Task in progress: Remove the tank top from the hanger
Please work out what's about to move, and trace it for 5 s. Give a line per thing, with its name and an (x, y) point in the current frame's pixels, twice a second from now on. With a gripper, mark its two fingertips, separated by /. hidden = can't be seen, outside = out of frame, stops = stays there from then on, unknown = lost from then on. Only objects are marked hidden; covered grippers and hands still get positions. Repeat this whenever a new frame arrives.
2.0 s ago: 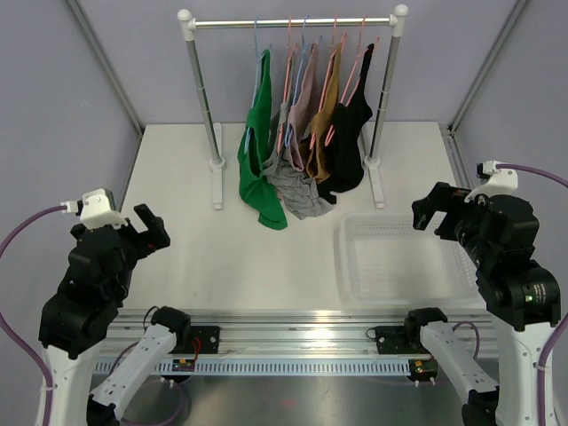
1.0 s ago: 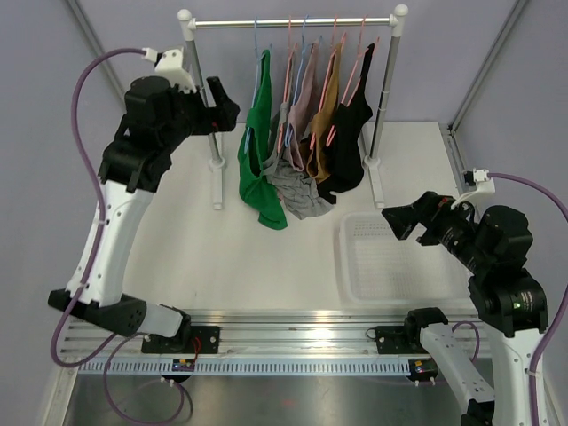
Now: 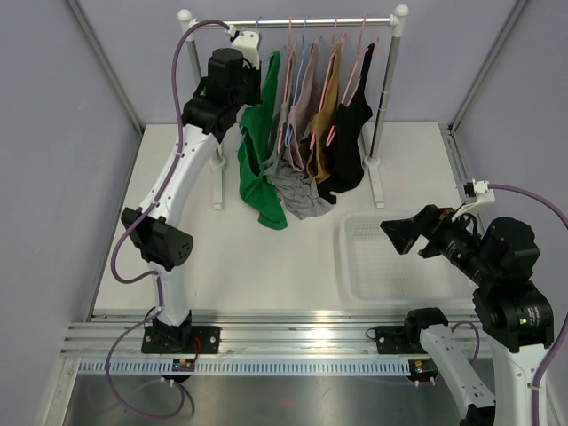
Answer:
green tank top: (260, 149) (256, 137) (233, 157) (218, 216) (230, 249) (232, 248) (238, 246) (245, 244) (282, 258) (305, 270) (302, 270)
blue wire hanger: (257, 84) (243, 76) (203, 107) (190, 191) (217, 254) (219, 243) (224, 216) (229, 189) (222, 133) (204, 130) (220, 113)
robot's left gripper: (257, 83)/(257, 84) (246, 73)/(246, 73) (202, 94)/(203, 94) (195, 206)/(195, 206) (224, 249)/(224, 249) (225, 247)/(225, 247) (222, 248)/(222, 248) (216, 221)/(216, 222) (216, 139)/(216, 139) (204, 142)/(204, 142) (220, 110)/(220, 110)
robot's right gripper: (383, 222)/(410, 219) (383, 222)/(410, 219) (369, 201)/(391, 198) (290, 203)/(303, 197) (248, 216)/(270, 209) (257, 213)/(266, 211) (292, 196)/(292, 196) (297, 203)/(297, 203) (308, 231)/(308, 231) (285, 247)/(300, 241) (299, 228)/(328, 221)

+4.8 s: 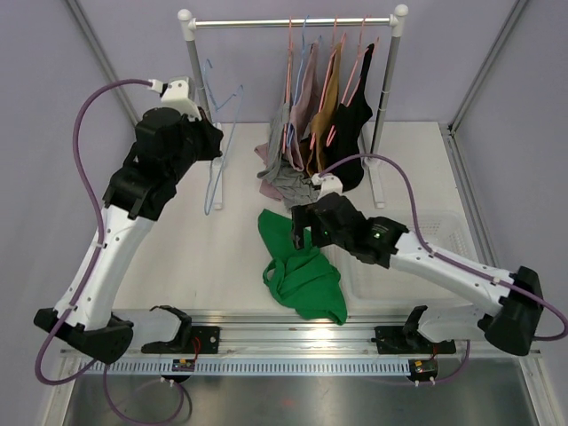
green tank top: (302, 270) (302, 270) (302, 270) (302, 270) (299, 271) (314, 232) (374, 248) (383, 270) stops
blue wire hanger: (220, 133) (219, 72) (230, 78) (231, 79) stops
robot's left gripper: (220, 132)/(220, 132) (220, 70)/(221, 70) (222, 81)/(238, 79) (170, 91)/(208, 86) (153, 178)/(189, 173) (142, 211)/(179, 205) (146, 212)/(182, 207) (159, 198)/(195, 196) (202, 159)/(237, 162) (253, 84)/(289, 86) (269, 87)/(286, 89)
robot's right gripper: (292, 234)/(322, 227) (306, 241)/(332, 231) (299, 256)/(325, 244) (284, 272)/(309, 257) (291, 270)/(291, 270) (318, 209)/(318, 209) (384, 222)/(384, 222) (368, 248)/(401, 251) (364, 216)/(399, 219) (349, 234)/(375, 230) (346, 243)/(369, 238)

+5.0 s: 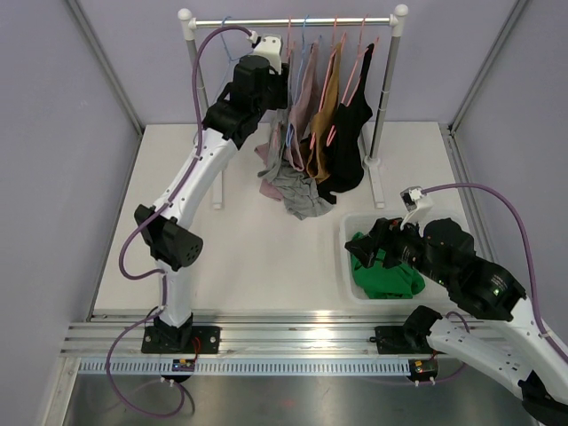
grey tank top: (291, 165) (287, 156) (282, 146) (255, 154) (219, 181) (232, 220) (245, 259) (250, 259) (254, 254) (255, 252) (263, 258)
pink wire hanger: (284, 84) (272, 75) (255, 66) (220, 85) (163, 116) (192, 171) (224, 226) (230, 232) (233, 231) (238, 200) (212, 133)
robot's left gripper: (270, 87)/(285, 89) (276, 82)/(276, 82) (253, 65)/(253, 65) (210, 87)/(210, 87) (147, 139)/(147, 139) (229, 219)/(229, 219) (233, 232)/(233, 232) (232, 232)/(232, 233) (229, 240)/(229, 240) (224, 225)/(224, 225) (208, 148)/(208, 148)
robot's right gripper: (346, 243)/(368, 238) (344, 243)/(367, 237) (342, 243)/(364, 237) (339, 242)/(361, 233) (327, 230)/(348, 219) (288, 222)/(307, 213) (267, 221)/(282, 217) (280, 211)/(286, 209) (317, 194)/(317, 194) (312, 201)/(312, 201) (312, 232)/(312, 232)

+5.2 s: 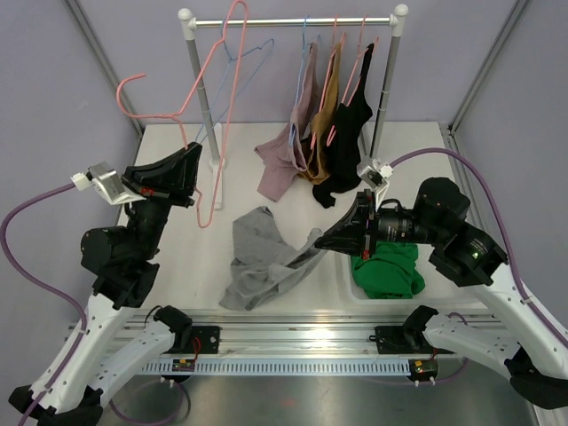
blue wire hanger: (234, 77) (234, 77) (234, 77) (234, 77) (229, 77) (220, 78) (224, 77) stops
grey tank top: (267, 261) (283, 269) (279, 271) (279, 271) (279, 271) (279, 271) (279, 271) (278, 271) (281, 265) (319, 231) (385, 224)
pink wire hanger: (199, 108) (208, 129) (227, 133) (236, 100) (238, 73) (230, 78) stops
robot's left gripper: (198, 143)/(199, 143) (206, 150)/(206, 150) (224, 140)/(225, 140) (236, 95)/(236, 95) (238, 80)/(238, 80) (224, 85)/(229, 85) (194, 91)/(228, 86) (168, 160)/(202, 158) (152, 209)/(188, 204) (151, 214)/(186, 208) (149, 213)/(185, 207)
robot's right gripper: (316, 241)/(316, 241) (293, 239)/(293, 239) (275, 241)/(302, 230) (302, 231)/(329, 218) (304, 238)/(330, 225) (295, 241)/(322, 228) (281, 260)/(307, 247) (268, 278)/(292, 263) (278, 262)/(278, 262) (326, 211)/(326, 211) (405, 202)/(405, 202)

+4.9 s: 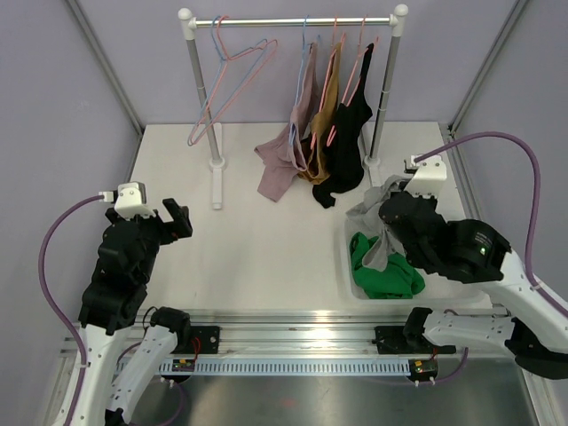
grey tank top: (382, 218) (399, 249) (402, 250) stops
mauve tank top: (292, 138) (292, 138) (292, 138) (292, 138) (292, 138) (292, 138) (291, 137) (282, 137) (260, 144) (233, 198) (252, 245)
blue wire hanger: (301, 82) (301, 82) (301, 82) (301, 82) (301, 82) (301, 82) (300, 82) (282, 80) (245, 81) (221, 149) (244, 217)
robot's left gripper: (149, 213)/(185, 207) (149, 213)/(185, 207) (154, 211)/(189, 204) (204, 172)/(235, 172) (254, 103)/(288, 107) (289, 80)/(309, 84) (300, 82)/(300, 82) (281, 67)/(281, 67) (244, 69)/(244, 69) (209, 153)/(209, 153) (235, 220)/(235, 220)
robot's right gripper: (398, 201)/(398, 201) (414, 231)/(414, 231) (393, 230)/(424, 242) (397, 203)/(430, 214) (373, 222)/(399, 222) (370, 238)/(393, 234) (370, 245)/(393, 239) (371, 245)/(394, 239) (374, 245)/(396, 236) (359, 224)/(375, 216) (296, 216)/(317, 213)

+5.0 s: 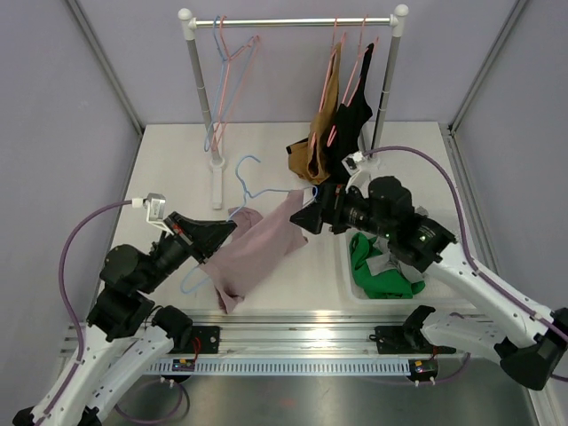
mauve tank top: (254, 248) (251, 248) (253, 244) (261, 240) (264, 249) (286, 278) (296, 285) stops
blue wire hanger: (246, 222) (241, 225) (237, 227) (234, 212) (239, 159) (239, 118) (232, 149) (241, 130) (242, 74) (246, 70) (248, 78)
robot's left gripper: (235, 222)/(235, 222) (229, 225)/(229, 225) (225, 228)/(225, 228) (215, 237)/(215, 237) (230, 188)/(230, 188) (236, 149)/(236, 149) (228, 164)/(228, 164) (240, 132)/(240, 132) (241, 80)/(241, 80) (246, 77)/(246, 77) (229, 73)/(242, 69)
robot's right gripper: (292, 217)/(314, 214) (280, 203)/(297, 201) (298, 194)/(298, 194) (320, 187)/(320, 187) (309, 219)/(309, 219) (302, 253)/(302, 253) (285, 264)/(303, 257) (308, 238)/(336, 232) (311, 248)/(338, 240) (310, 253)/(337, 246) (303, 259)/(330, 250)

